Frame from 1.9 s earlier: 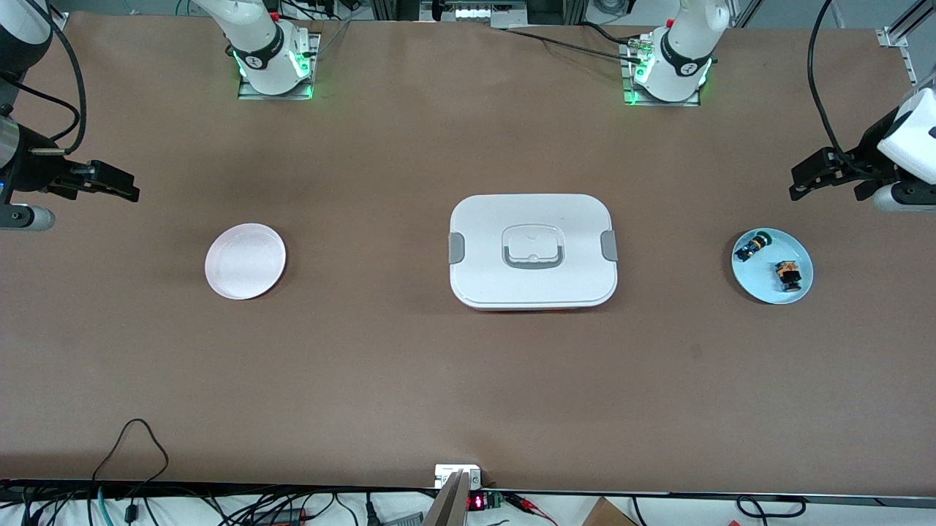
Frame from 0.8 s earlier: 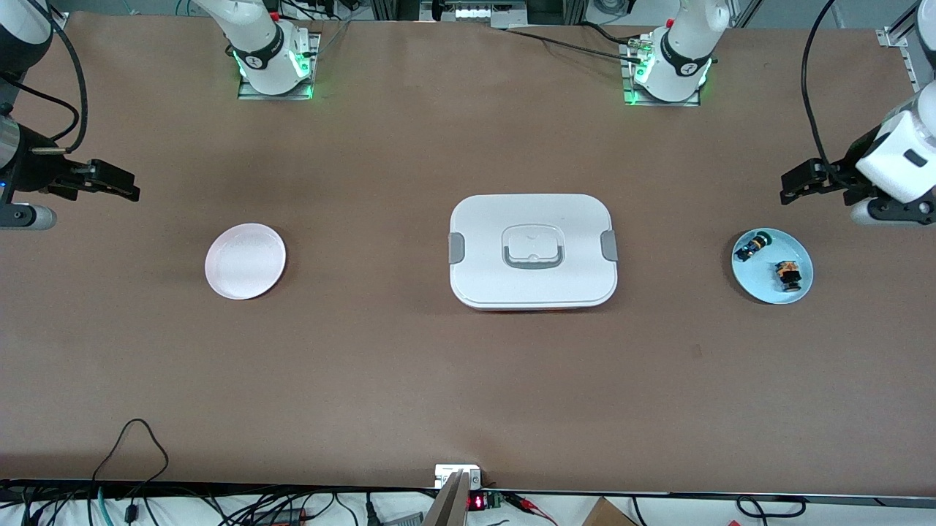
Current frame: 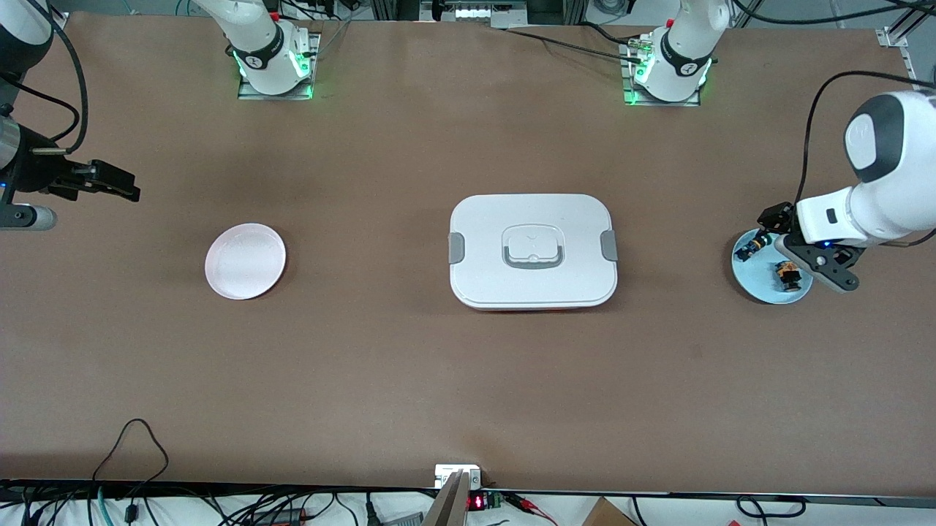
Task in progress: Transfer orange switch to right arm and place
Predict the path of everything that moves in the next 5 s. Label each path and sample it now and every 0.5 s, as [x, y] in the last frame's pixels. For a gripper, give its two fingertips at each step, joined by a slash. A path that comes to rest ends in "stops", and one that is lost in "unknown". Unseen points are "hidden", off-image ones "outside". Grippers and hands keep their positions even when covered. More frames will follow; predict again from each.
orange switch: [788, 275] [788, 275] [788, 275] [788, 275] [788, 275] [788, 275] [789, 277] [792, 282] [770, 285] [719, 279] [616, 258]
robot's left gripper: [760, 235]/[800, 263] [789, 243]/[807, 283] [804, 255]/[816, 294] [799, 256]/[808, 293] [793, 257]/[799, 294] [789, 258]/[795, 295] [790, 266]/[794, 294] [794, 274]/[801, 302] [790, 277]/[797, 307] [721, 270]/[726, 302] [617, 240]/[618, 276]
robot's right gripper: [85, 199]/[140, 200] [91, 203]/[146, 203] [97, 204]/[151, 204] [117, 213]/[171, 212] [120, 214]/[173, 213] [124, 218]/[177, 216] [124, 218]/[177, 216] [125, 218]/[178, 216] [145, 220]/[194, 217] [162, 220]/[209, 216] [218, 236]/[256, 230]

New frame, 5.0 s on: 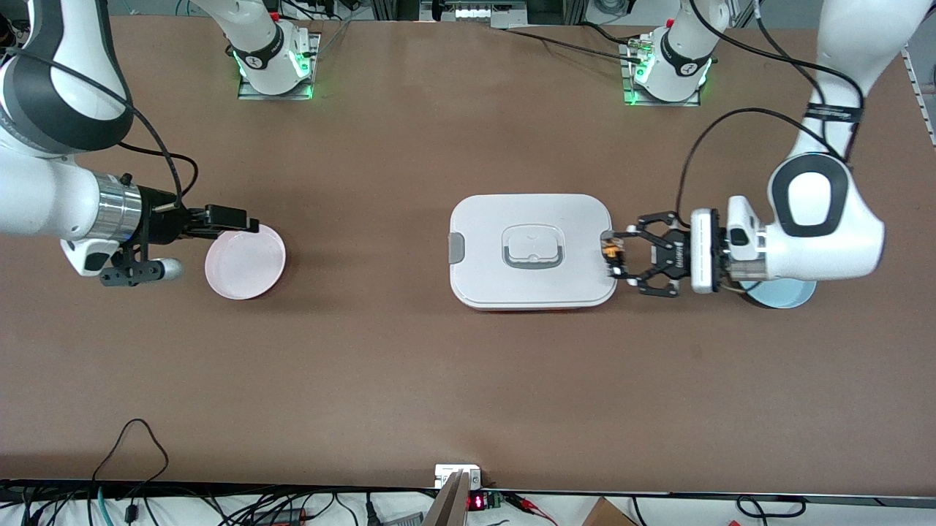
orange switch: [613, 257] [481, 207] [410, 181] [386, 181] [369, 182] stops
robot's left gripper: [614, 239]/[615, 275] [484, 185]/[480, 225] [410, 162]/[411, 202] [379, 158]/[384, 201] [368, 160]/[372, 202] stops
robot's right gripper: [220, 236]/[257, 230] [280, 228]/[300, 222] [317, 224]/[319, 226] [335, 218]/[328, 232] [344, 191]/[339, 209] [349, 186]/[342, 205] [364, 184]/[357, 194] [367, 184]/[361, 194] [375, 185]/[371, 194] [380, 186]/[378, 191] [380, 187]/[379, 190]

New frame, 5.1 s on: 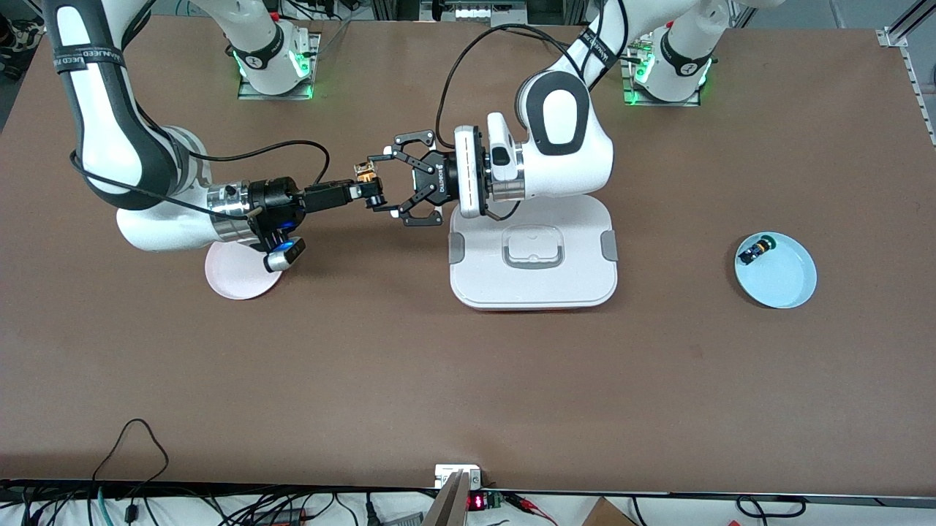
orange switch: [370, 184] [369, 184] [361, 187] [349, 184] [319, 184] [285, 198] [253, 219] [245, 238] [237, 258] [238, 268] [245, 263]
robot's left gripper: [369, 163]/[374, 207] [434, 215]/[449, 271] [628, 290]/[657, 335] [717, 285]/[752, 327] [760, 247]/[800, 288] [814, 203]/[868, 235] [801, 176]/[865, 197] [806, 200]/[870, 225] [790, 195]/[853, 195] [791, 189]/[848, 181] [790, 188]/[846, 178]
robot's right gripper: [381, 187]/[379, 190] [380, 187]/[379, 189] [371, 191]/[370, 193] [357, 191]/[359, 190] [324, 189]/[332, 184] [279, 202]/[290, 193] [245, 224]/[257, 213] [226, 243]/[237, 229] [227, 265]/[237, 250] [232, 279]/[238, 263] [240, 275]/[245, 260]

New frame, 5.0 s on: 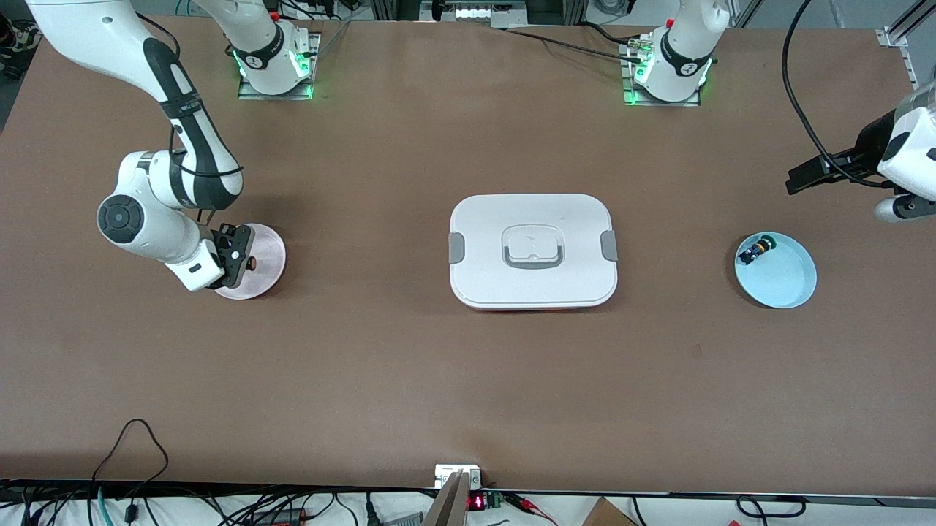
robot's left gripper: [790, 188]/[846, 178] [790, 188]/[847, 177] [790, 188]/[846, 177] [786, 186]/[843, 175] [790, 185]/[848, 175] [816, 184]/[875, 172] [824, 187]/[882, 173] [828, 187]/[886, 173] [838, 186]/[898, 174] stops
robot's right gripper: [241, 275]/[245, 260] [246, 268]/[251, 253] [245, 267]/[250, 250] [234, 277]/[250, 244] [214, 281]/[236, 247] [204, 274]/[233, 244] [191, 251]/[229, 233] [184, 245]/[227, 236] [145, 257]/[197, 247] [117, 250]/[173, 246] [113, 241]/[169, 237]

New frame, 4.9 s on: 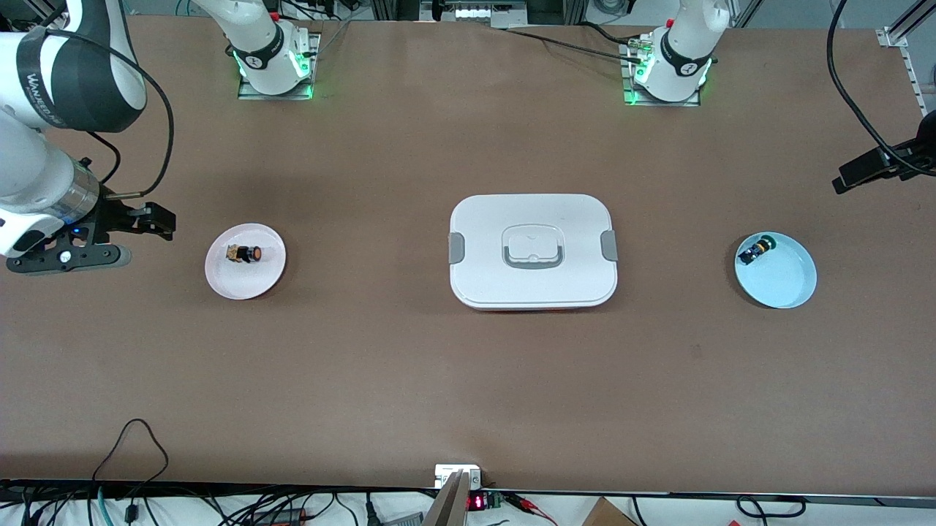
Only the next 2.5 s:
robot's left gripper: [837, 188]/[896, 176] [849, 190]/[908, 177] [856, 197]/[916, 184] [845, 201]/[904, 189] [839, 201]/[897, 190] [821, 206]/[878, 197]
robot's right gripper: [114, 244]/[171, 239] [101, 234]/[156, 232] [96, 226]/[150, 225] [97, 224]/[151, 223] [101, 224]/[156, 223] [90, 206]/[146, 204]

